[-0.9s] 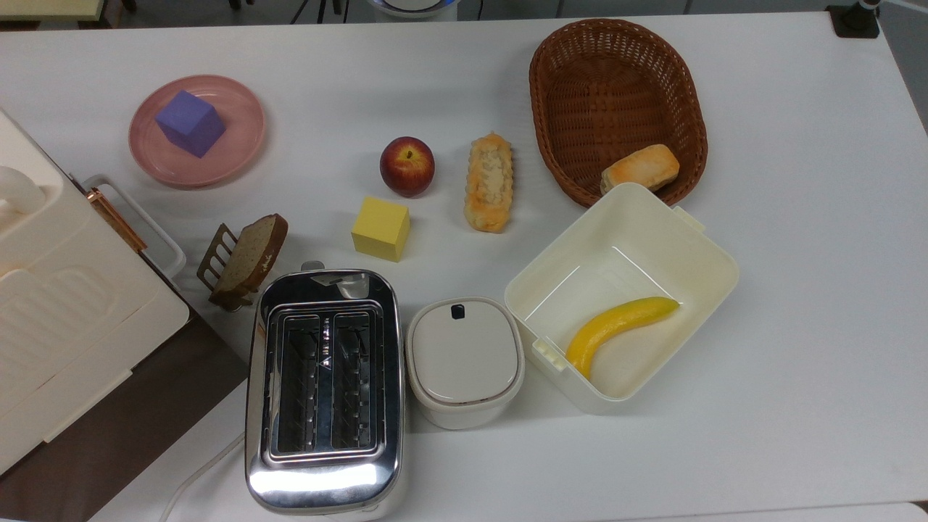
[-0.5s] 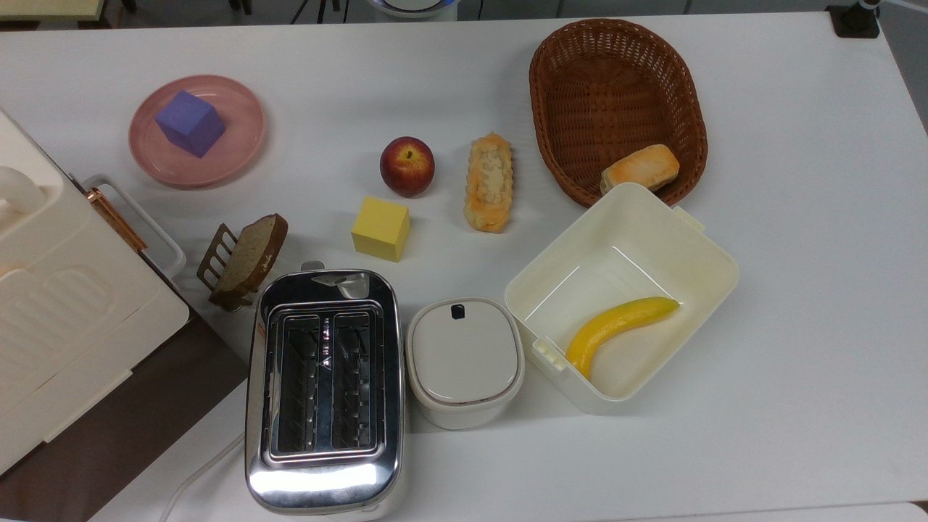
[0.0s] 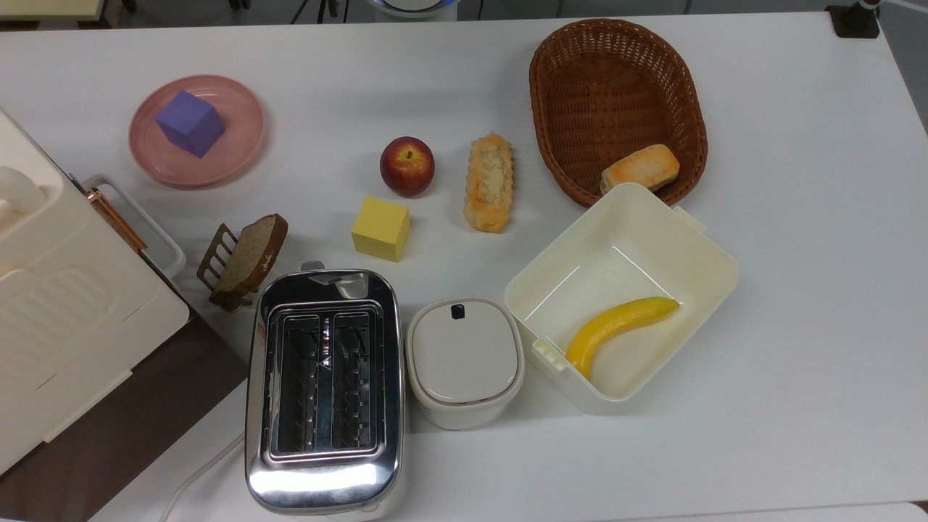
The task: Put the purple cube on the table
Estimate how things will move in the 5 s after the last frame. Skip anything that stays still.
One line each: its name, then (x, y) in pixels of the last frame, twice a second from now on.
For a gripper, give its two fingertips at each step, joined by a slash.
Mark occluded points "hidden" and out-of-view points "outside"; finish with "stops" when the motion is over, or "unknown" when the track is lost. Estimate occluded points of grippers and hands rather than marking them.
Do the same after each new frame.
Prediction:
gripper: (249, 2)/(329, 10) outside/(289, 10) outside/(243, 5) (121, 18)/(173, 51) (116, 46)/(177, 69) (144, 73)/(199, 93) (153, 90)/(204, 112) (155, 97)/(205, 120) (157, 107)/(206, 130) (160, 114)/(206, 135) (169, 121)/(199, 135)

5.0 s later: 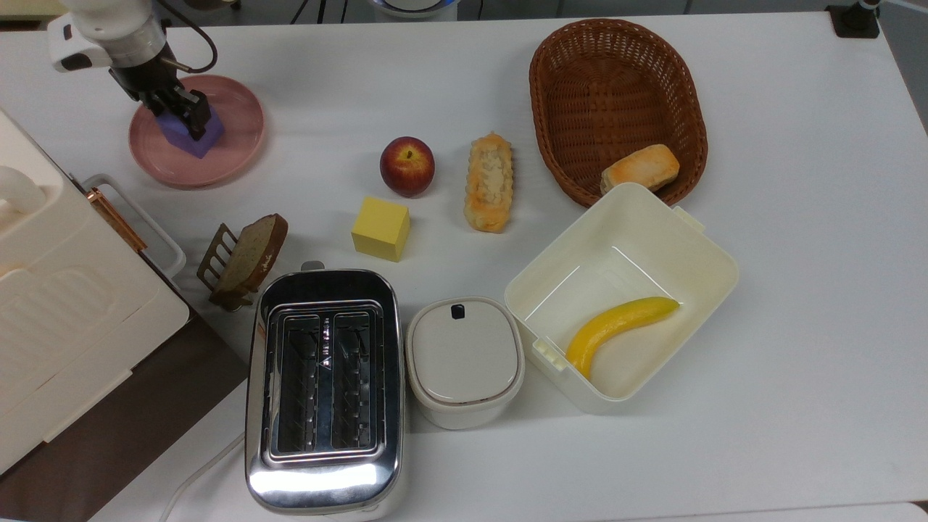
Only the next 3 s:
purple cube: (190, 125) (215, 129) (303, 144) (314, 160) (313, 183) stops
gripper: (169, 121)/(199, 135) (189, 122)/(221, 135) (286, 139)/(320, 153) (285, 143)/(328, 161) (263, 137)/(321, 160) (235, 66)/(305, 86) (318, 44)/(394, 55)

